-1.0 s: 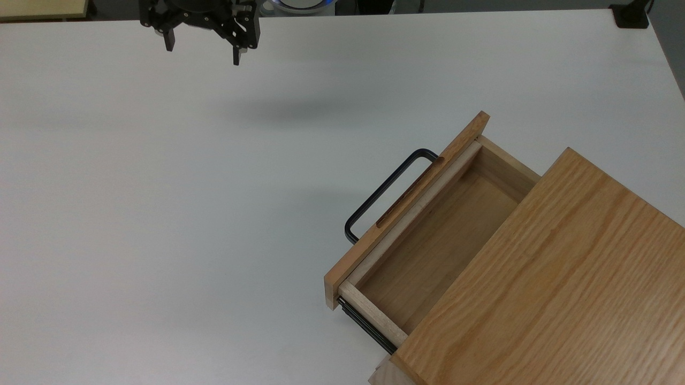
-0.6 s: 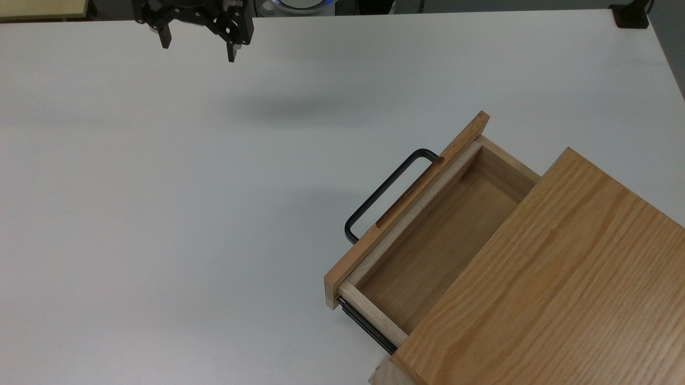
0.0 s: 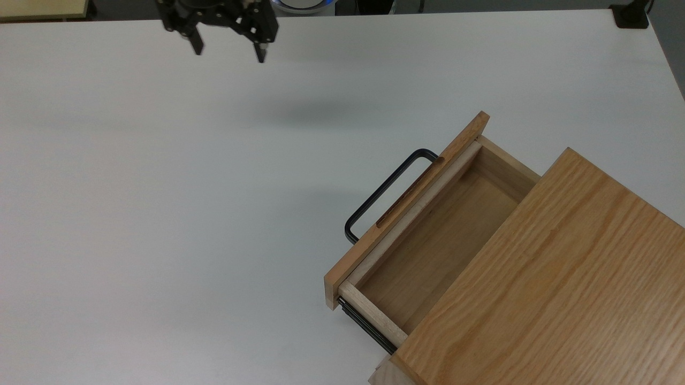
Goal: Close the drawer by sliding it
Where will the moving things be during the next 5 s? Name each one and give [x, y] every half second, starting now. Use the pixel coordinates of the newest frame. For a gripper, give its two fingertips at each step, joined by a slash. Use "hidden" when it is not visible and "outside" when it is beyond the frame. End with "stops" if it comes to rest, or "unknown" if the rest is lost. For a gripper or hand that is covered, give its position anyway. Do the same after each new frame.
wooden drawer with black handle: [454, 242] [454, 242] [454, 242] [454, 242] [454, 242] [454, 242] [454, 242] [454, 242] [454, 242] [466, 251] [491, 271]
gripper: [204, 52]/[261, 59] [252, 80]/[294, 87] [308, 144]/[344, 158] [310, 167]/[335, 175] [281, 135]/[306, 135] [263, 121]/[290, 116] [298, 125]/[306, 122] [327, 152]/[327, 151] [354, 177]/[355, 177] [377, 202]/[378, 202] [404, 227]/[405, 227]

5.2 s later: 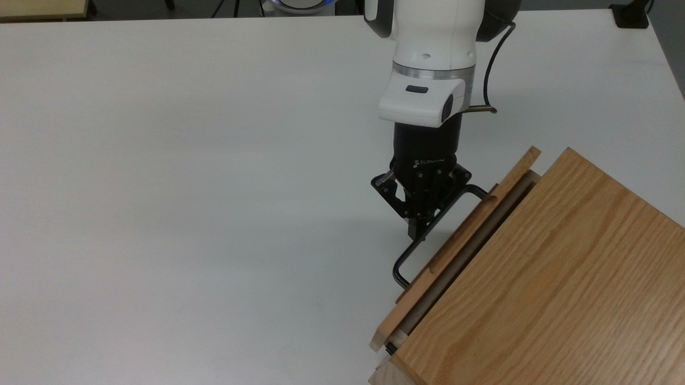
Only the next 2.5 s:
wooden drawer with black handle: [505, 281] [524, 296] [529, 299] stops
gripper: [417, 238]/[417, 238] [433, 255]/[434, 255] [439, 259]/[440, 259] [421, 232]/[421, 232] [293, 107]/[302, 105] [207, 9]/outside

